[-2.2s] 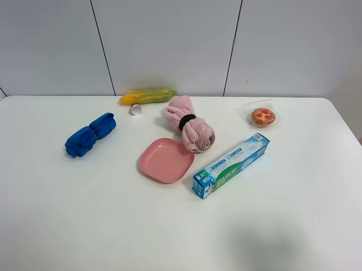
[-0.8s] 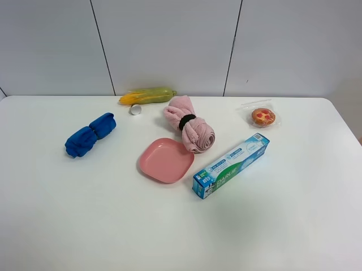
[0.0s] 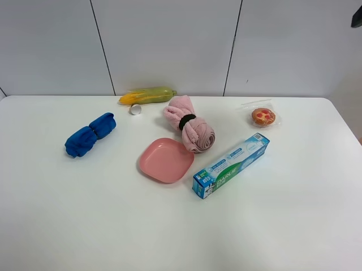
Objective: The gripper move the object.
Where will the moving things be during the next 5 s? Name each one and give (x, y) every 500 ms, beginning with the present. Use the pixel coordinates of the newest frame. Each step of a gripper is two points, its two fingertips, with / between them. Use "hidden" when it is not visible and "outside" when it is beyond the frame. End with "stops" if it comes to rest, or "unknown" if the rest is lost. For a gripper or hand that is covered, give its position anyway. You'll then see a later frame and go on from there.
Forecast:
plastic-wrapped pastry with red topping: (262, 116) (262, 116) (262, 116) (263, 116) (265, 116) (267, 116) (270, 115) (274, 113) (274, 111) (260, 105) (232, 89)
black robot gripper: (352, 27)/(361, 31) (305, 69)/(347, 73) (273, 93)/(306, 95) (253, 101)/(283, 98) (255, 109)/(284, 105) (257, 118)/(286, 113) (262, 122)/(287, 117) (267, 119)/(286, 115) (263, 116)/(283, 114) (251, 112)/(269, 109) (227, 101)/(242, 97)

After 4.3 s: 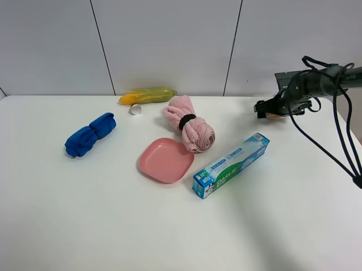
plastic-wrapped pastry with red topping: (272, 112) (244, 96) (217, 81) (178, 94) (131, 127) (124, 143) (144, 148) (160, 153) (160, 154) stops
black robot gripper: (261, 117)/(281, 115) (238, 106)/(254, 103) (214, 95)/(227, 91) (176, 109)/(189, 104) (128, 141)/(143, 135) (120, 156)/(136, 150) (137, 161)/(155, 154) (152, 164)/(170, 158) (152, 165)/(172, 158) (152, 165)/(174, 158) (150, 166)/(177, 158)

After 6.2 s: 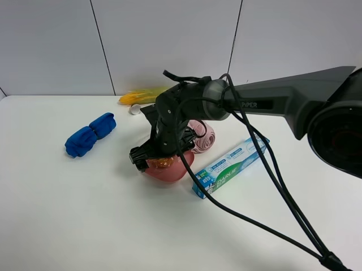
black robot gripper: (141, 170)/(183, 156) (155, 115)/(200, 98) (208, 55)/(255, 30) outside outside outside outside outside outside outside outside

